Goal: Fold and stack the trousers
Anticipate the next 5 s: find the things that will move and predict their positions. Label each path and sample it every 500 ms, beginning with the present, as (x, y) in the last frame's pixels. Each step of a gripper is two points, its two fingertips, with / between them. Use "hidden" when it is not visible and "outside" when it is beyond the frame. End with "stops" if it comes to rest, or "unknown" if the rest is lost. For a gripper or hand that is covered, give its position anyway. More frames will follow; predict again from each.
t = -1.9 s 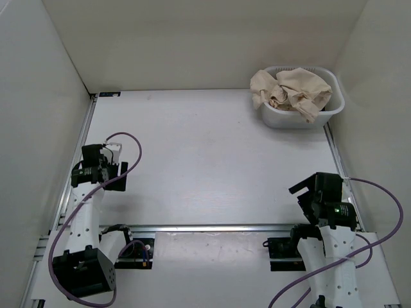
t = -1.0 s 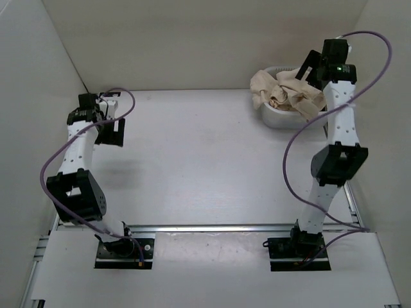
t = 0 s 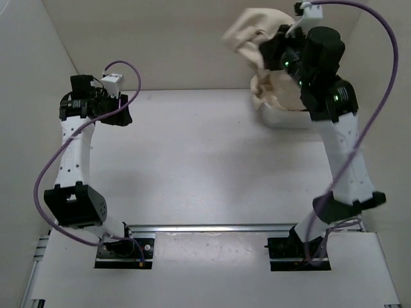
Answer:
beige trousers: (271, 63) (209, 99) (201, 133) (195, 164) (195, 164) (195, 161) (214, 160) (226, 160) (227, 159) (223, 154) (220, 162)
robot's left gripper: (119, 117)/(132, 120) (105, 114)/(122, 118) (108, 125)/(124, 131) (130, 185)/(141, 190) (140, 187)/(149, 189) (145, 187)/(145, 187) (122, 179)/(123, 179) (166, 171)/(173, 177) (182, 182)/(182, 182) (136, 166)/(137, 167) (99, 159)/(100, 159)
robot's right gripper: (263, 44)/(263, 44) (226, 44)/(226, 44) (254, 113)/(270, 125) (189, 143)/(208, 139) (178, 165)/(195, 158) (189, 161)/(189, 161) (240, 139)/(240, 139) (248, 145)/(248, 145) (249, 150)/(249, 150) (278, 154)/(278, 154) (283, 175)/(283, 176)

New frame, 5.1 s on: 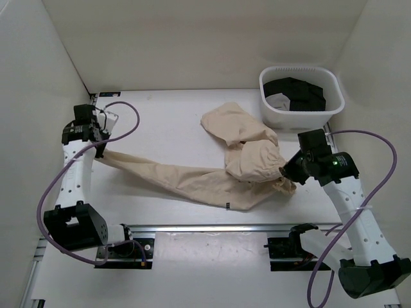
beige trousers: (220, 164) (236, 174) (236, 182) (235, 184) (235, 184) (227, 180) (221, 183) (218, 185) (210, 172) (209, 164) (210, 163)
robot's left gripper: (94, 154)/(95, 155) (79, 176)/(88, 179) (130, 110)/(143, 119) (195, 131)/(206, 138) (203, 129)/(214, 135) (174, 131)/(174, 131) (75, 137)/(75, 137) (60, 150)/(60, 150) (78, 145)/(78, 145) (74, 119)/(91, 122) (79, 178)/(97, 180)
robot's right gripper: (283, 173)/(283, 173) (332, 149)/(332, 149) (331, 175)/(331, 175) (326, 187)/(326, 187) (322, 190)/(322, 190) (338, 169)/(338, 169) (345, 172)/(345, 172) (335, 171)/(335, 171) (313, 142)/(313, 142) (313, 118)/(328, 133) (308, 158)/(325, 176)

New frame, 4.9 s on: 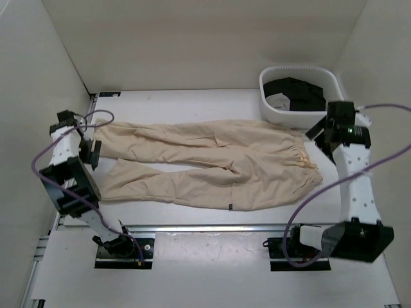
beige trousers: (211, 164) (207, 162) (204, 160) (196, 150) (203, 152) (202, 162) (200, 175) (199, 180) stops
robot's left gripper: (75, 166)/(94, 168) (92, 198)/(108, 198) (95, 200)/(95, 200) (77, 160)/(78, 160) (75, 153)/(76, 153) (82, 175)/(82, 175) (72, 222)/(81, 222) (54, 204)/(67, 204) (86, 182)/(93, 183) (70, 163)/(86, 164) (100, 139)/(115, 140)
robot's right gripper: (313, 140)/(331, 157) (293, 189)/(306, 206) (301, 197)/(301, 197) (306, 164)/(306, 164) (308, 160)/(308, 160) (311, 171)/(311, 171) (301, 210)/(301, 210) (303, 201)/(312, 220) (309, 195)/(311, 199) (314, 181)/(320, 191) (306, 152)/(318, 164)

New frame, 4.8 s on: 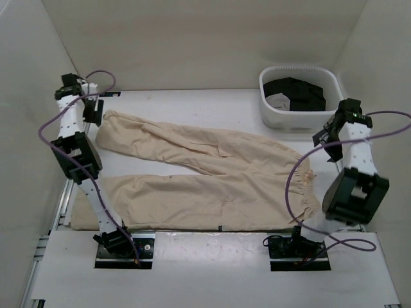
beige trousers: (199, 181) (197, 182) (195, 183) (195, 184) (195, 184) (196, 184) (196, 184) (196, 184) (195, 183) (194, 187) (190, 195)
robot's left gripper: (81, 124)/(98, 126) (103, 148)/(105, 149) (85, 161)/(99, 162) (91, 133)/(108, 133) (102, 139)/(103, 139) (100, 138)/(100, 138) (100, 137)/(100, 137) (99, 137)/(100, 137) (89, 120)/(89, 120) (73, 156)/(74, 156) (53, 166)/(54, 166)
robot's right gripper: (317, 147)/(329, 160) (296, 151)/(308, 163) (298, 160)/(306, 168) (298, 160)/(306, 167) (301, 160)/(303, 163) (300, 152)/(315, 163) (297, 145)/(308, 154) (301, 159)/(301, 159) (309, 149)/(309, 149) (317, 165)/(317, 165) (319, 177)/(319, 177)

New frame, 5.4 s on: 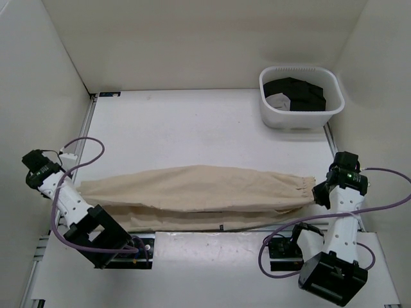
beige trousers: (191, 200) (191, 203) (191, 203) (191, 203) (192, 200) (199, 174) (200, 167) (199, 167) (199, 167) (198, 167) (196, 167)
robot's left gripper: (56, 198)/(57, 198) (57, 218)/(65, 220) (37, 230)/(50, 232) (58, 196)/(71, 198) (101, 205)/(106, 207) (109, 165)/(116, 167) (81, 143)/(95, 145) (89, 161)/(89, 161) (71, 159)/(87, 160) (88, 170)/(88, 170) (81, 153)/(81, 153)
robot's right gripper: (318, 201)/(318, 201) (315, 203)/(324, 218) (330, 180)/(343, 199) (288, 192)/(289, 194) (282, 205)/(283, 206) (291, 160)/(292, 160) (292, 151)/(296, 154) (289, 173)/(295, 178) (286, 179)/(292, 183) (286, 180)/(291, 184) (286, 184)/(291, 188)

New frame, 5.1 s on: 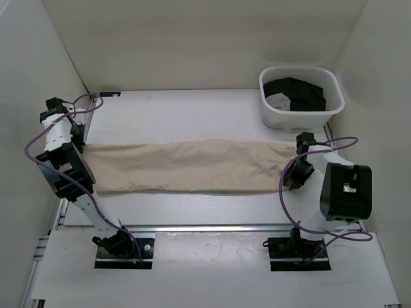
beige trousers: (195, 167) (198, 167) (199, 166) (201, 166) (204, 167) (201, 168) (197, 168) stops
robot's left gripper: (81, 152)/(81, 152) (85, 157)/(86, 157) (86, 161)/(88, 161) (86, 162)/(90, 162) (115, 163)/(119, 164) (133, 171)/(137, 172) (133, 170)/(138, 172) (128, 157)/(135, 160) (188, 140)/(196, 148) (199, 164)/(205, 168) (207, 163)/(207, 163)
robot's right gripper: (286, 184)/(291, 189) (298, 157)/(316, 172) (293, 167)/(309, 181) (303, 166)/(303, 166) (329, 152)/(330, 153) (242, 157)/(243, 157) (212, 165)/(221, 164) (192, 160)/(212, 156) (263, 177)/(281, 184) (264, 184)/(280, 194) (264, 185)/(278, 194)

